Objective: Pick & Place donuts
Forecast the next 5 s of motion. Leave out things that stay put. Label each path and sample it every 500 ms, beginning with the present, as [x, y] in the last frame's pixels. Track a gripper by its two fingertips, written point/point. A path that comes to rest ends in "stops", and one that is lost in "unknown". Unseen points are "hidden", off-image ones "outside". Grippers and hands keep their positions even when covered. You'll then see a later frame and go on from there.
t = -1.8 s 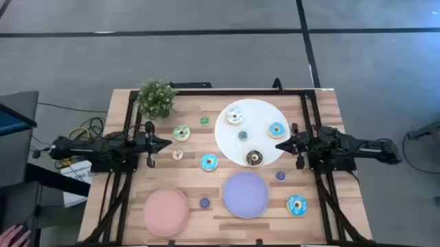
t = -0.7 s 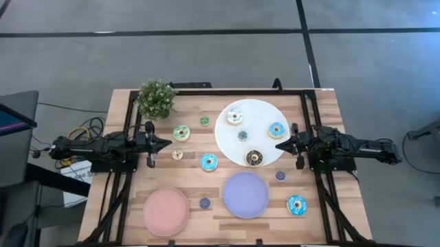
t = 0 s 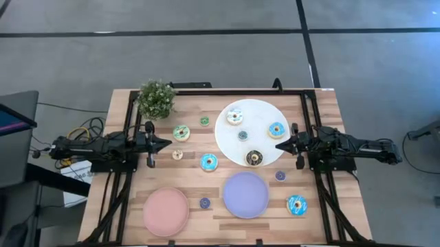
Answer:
robot's left gripper: [172, 142]/[172, 142] [172, 146]/[172, 146] [171, 136]/[171, 136] [188, 121]/[188, 121] [196, 114]/[199, 117] [192, 130]/[200, 137] [184, 133]/[192, 140] [182, 132]/[189, 139] [183, 131]/[190, 138] [183, 132]/[190, 139] [181, 135]/[189, 142]

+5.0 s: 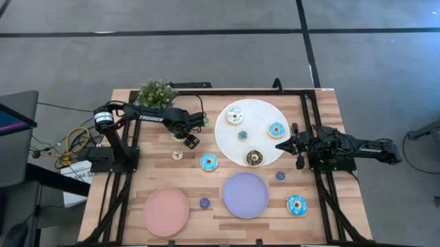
robot's left gripper: [181, 135]/[189, 142] [183, 136]/[188, 141] [183, 136]/[187, 139] [186, 142]/[191, 145] [179, 175]/[185, 177] [165, 198]/[171, 201] [157, 212]/[162, 215] [156, 215]/[161, 218] [157, 214]/[161, 218] [155, 214]/[161, 219] [152, 215]/[159, 222]

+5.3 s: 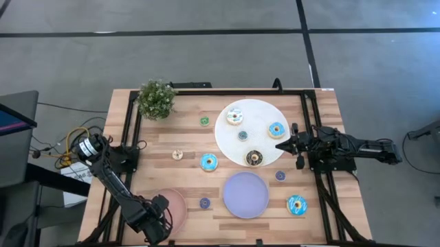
robot's left gripper: [152, 216]/[158, 222] [151, 217]/[158, 223] [160, 209]/[167, 215] [181, 187]/[187, 193] [203, 170]/[210, 174] [208, 161]/[213, 165] [212, 163]/[213, 164] [206, 166]/[206, 166] [189, 160]/[189, 160] [182, 162]/[182, 162] [182, 157]/[182, 157]
robot's right gripper: [275, 147]/[275, 147] [275, 147]/[275, 147] [275, 147]/[275, 147] [275, 147]/[275, 147] [275, 147]/[275, 147] [275, 147]/[275, 147] [275, 147]/[275, 147] [275, 138]/[275, 138] [258, 129]/[258, 129] [246, 115]/[246, 115] [244, 112]/[247, 110]

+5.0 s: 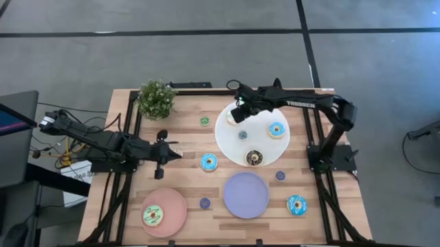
robot's right gripper: [244, 112]/[247, 110] [236, 117]/[244, 111] [238, 133]/[246, 126] [238, 137]/[246, 130] [242, 136]/[249, 128] [242, 135]/[250, 128] [242, 134]/[250, 127] [237, 137]/[245, 131] [239, 142]/[247, 136] [239, 141]/[245, 136] [241, 139]/[246, 136]

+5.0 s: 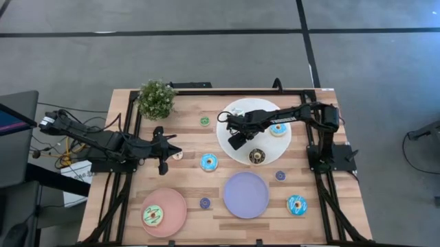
robot's right gripper: [241, 139]/[246, 136] [244, 157]/[250, 152] [242, 180]/[248, 176] [241, 185]/[248, 182] [240, 186]/[249, 182] [241, 183]/[250, 178] [241, 171]/[249, 164] [241, 164]/[248, 157] stops

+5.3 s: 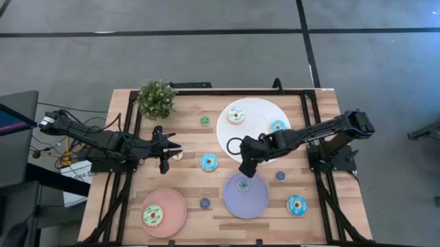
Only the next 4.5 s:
robot's left gripper: [182, 147]/[183, 150] [196, 143]/[198, 150] [215, 142]/[218, 148] [212, 153]/[215, 158] [207, 155]/[211, 160] stops
robot's right gripper: [244, 162]/[249, 153] [248, 151]/[251, 142] [257, 138]/[259, 129] stops

